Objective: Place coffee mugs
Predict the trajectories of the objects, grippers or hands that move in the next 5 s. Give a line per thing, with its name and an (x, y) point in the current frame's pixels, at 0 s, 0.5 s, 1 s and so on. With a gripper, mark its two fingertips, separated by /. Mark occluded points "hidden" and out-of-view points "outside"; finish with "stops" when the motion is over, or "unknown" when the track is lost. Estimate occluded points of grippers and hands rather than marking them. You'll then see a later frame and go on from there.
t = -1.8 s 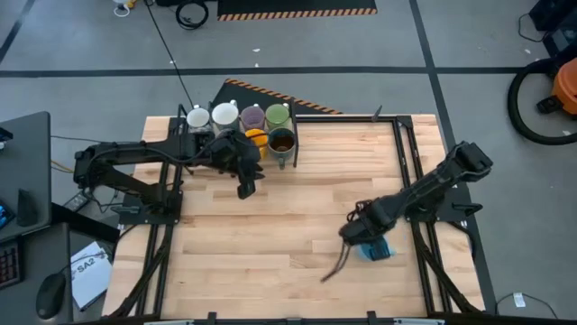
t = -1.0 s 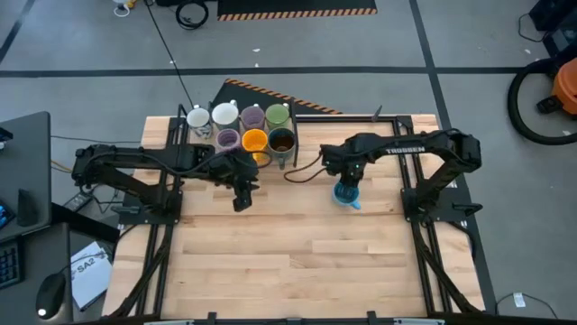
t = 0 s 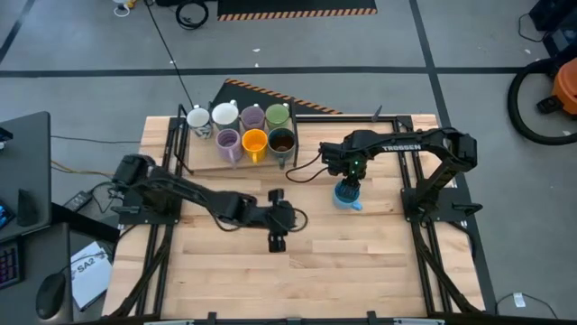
robot's left gripper: (296, 218)/(296, 224) (307, 224)/(308, 229) (321, 210)/(323, 215) (326, 194)/(328, 199) (327, 184)/(329, 189) (320, 197)/(321, 202) (331, 217)/(332, 222) (332, 217)/(333, 223) (331, 213)/(333, 218) (333, 209)/(335, 214) (335, 208)/(336, 213)
robot's right gripper: (352, 190)/(355, 182) (348, 180)/(351, 168) (363, 184)/(370, 173) (361, 191)/(368, 181) (353, 199)/(360, 190) (354, 205)/(359, 195) (354, 201)/(359, 191) (352, 200)/(357, 189) stops

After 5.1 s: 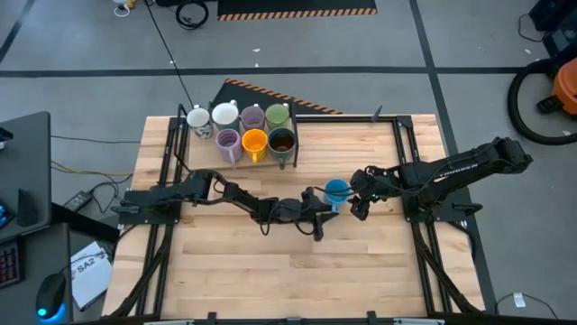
blue mug: (336, 195) (335, 193) (320, 202) (279, 198) (249, 189) (221, 179) (204, 168) (204, 167) (210, 167) (234, 170) (221, 151)
robot's left gripper: (337, 209)/(338, 213) (340, 211)/(341, 213) (326, 220)/(327, 221) (288, 218)/(288, 219) (259, 206)/(259, 208) (237, 193)/(238, 194) (222, 176)/(223, 177) (221, 176)/(222, 176) (226, 180)/(228, 181) (250, 190)/(251, 192) (233, 170)/(234, 172)
robot's right gripper: (348, 201)/(354, 190) (350, 202)/(355, 191) (356, 193)/(361, 182) (350, 192)/(354, 180) (345, 195)/(349, 182) stops

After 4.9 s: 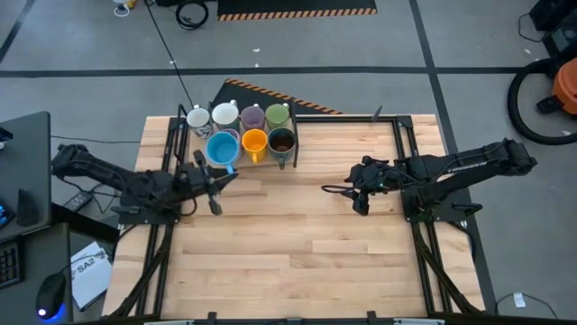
blue mug: (224, 151) (213, 152) (210, 156) (207, 156) (206, 155) (205, 154) (203, 153) stops
robot's left gripper: (238, 172)/(239, 173) (225, 170)/(226, 171) (223, 171)/(224, 173) (222, 171)/(222, 172) (219, 164)/(220, 165) (220, 163)/(221, 164) (218, 161)/(219, 162) stops

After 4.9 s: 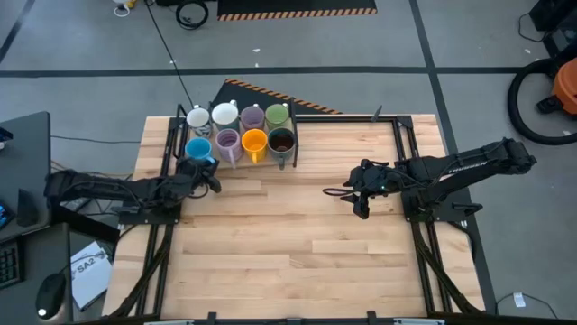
robot's left gripper: (216, 159)/(218, 160) (217, 160)/(220, 161) (215, 157)/(220, 161) (216, 157)/(223, 164) (211, 159)/(217, 165) (210, 154)/(217, 159) (205, 144)/(214, 148) (206, 146)/(214, 150) (208, 147)/(214, 151) (209, 151)/(212, 153) (207, 155)/(208, 156)

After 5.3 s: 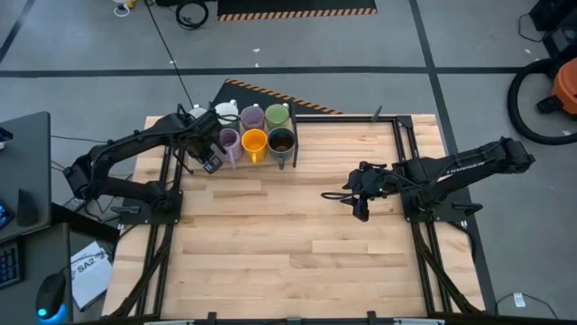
robot's left gripper: (206, 155)/(207, 156) (203, 155)/(203, 156) (200, 152)/(201, 154) (202, 144)/(204, 148) (219, 152)/(220, 156) (237, 174)/(237, 177) (237, 183)/(237, 186) (233, 184)/(233, 187) stops
robot's right gripper: (341, 201)/(343, 188) (341, 201)/(343, 188) (340, 201)/(342, 188) (340, 201)/(342, 188) (340, 200)/(342, 187) (344, 192)/(345, 178) (356, 169)/(359, 157) (366, 165)/(369, 153) (369, 155)/(373, 146) stops

